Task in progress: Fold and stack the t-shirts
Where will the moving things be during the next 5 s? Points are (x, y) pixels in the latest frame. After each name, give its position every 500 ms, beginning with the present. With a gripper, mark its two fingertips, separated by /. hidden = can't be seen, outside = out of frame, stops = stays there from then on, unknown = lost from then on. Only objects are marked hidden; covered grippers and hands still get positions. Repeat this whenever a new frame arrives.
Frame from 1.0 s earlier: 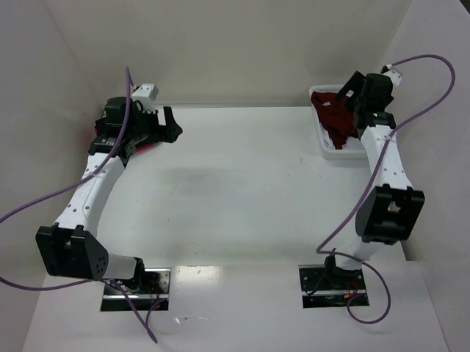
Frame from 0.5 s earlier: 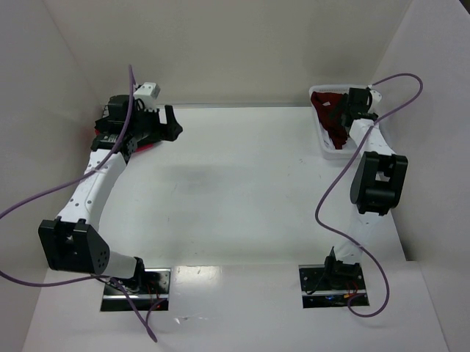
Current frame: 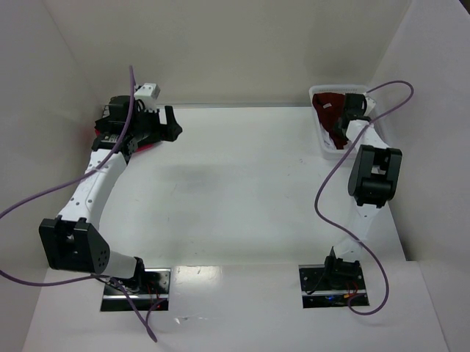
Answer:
dark red t-shirt: (339, 119) (340, 118) (288, 163) (275, 172) (249, 148) (231, 139) (244, 155) (258, 170) (241, 171) (234, 166) (234, 166)
robot's left gripper: (160, 126)/(182, 129) (190, 121)/(203, 130) (251, 138)/(254, 155) (272, 161)/(272, 161) (213, 97)/(213, 97) (201, 109)/(201, 109) (213, 144)/(213, 144) (234, 158)/(234, 158) (196, 167)/(213, 168) (173, 163)/(198, 159) (186, 187)/(210, 185)
robot's right gripper: (340, 131)/(343, 133) (346, 81)/(346, 81) (303, 111)/(303, 111) (291, 132)/(291, 132) (297, 102)/(297, 102) (292, 100)/(292, 100) (299, 122)/(299, 122) (312, 123)/(312, 123) (243, 97)/(250, 98) (252, 105)/(276, 107) (276, 157)/(298, 165)

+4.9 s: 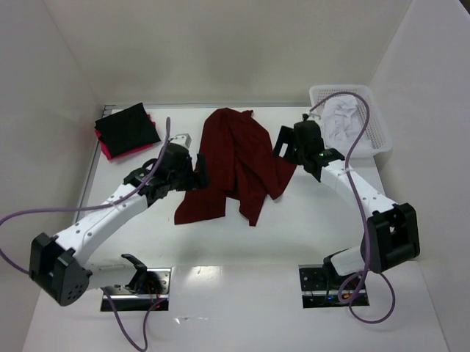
dark red t-shirt: (234, 166) (234, 166) (234, 166) (237, 165) (242, 163) (245, 161) (245, 161) (240, 159) (234, 162) stops
robot's left gripper: (185, 182)/(209, 180) (184, 194)/(206, 192) (183, 196)/(204, 193) (185, 199)/(205, 197) (187, 199)/(206, 197) (188, 199)/(206, 197) (194, 199)/(197, 198) (179, 176)/(179, 176) (160, 174)/(160, 174) stops
robot's right gripper: (275, 150)/(298, 157) (276, 169)/(295, 176) (281, 172)/(295, 176) (288, 170)/(288, 170) (315, 131)/(315, 131) (283, 125)/(305, 132) (275, 164)/(297, 172) (267, 193)/(287, 200) (271, 201)/(290, 210) (255, 214)/(272, 220) (252, 221)/(257, 222)

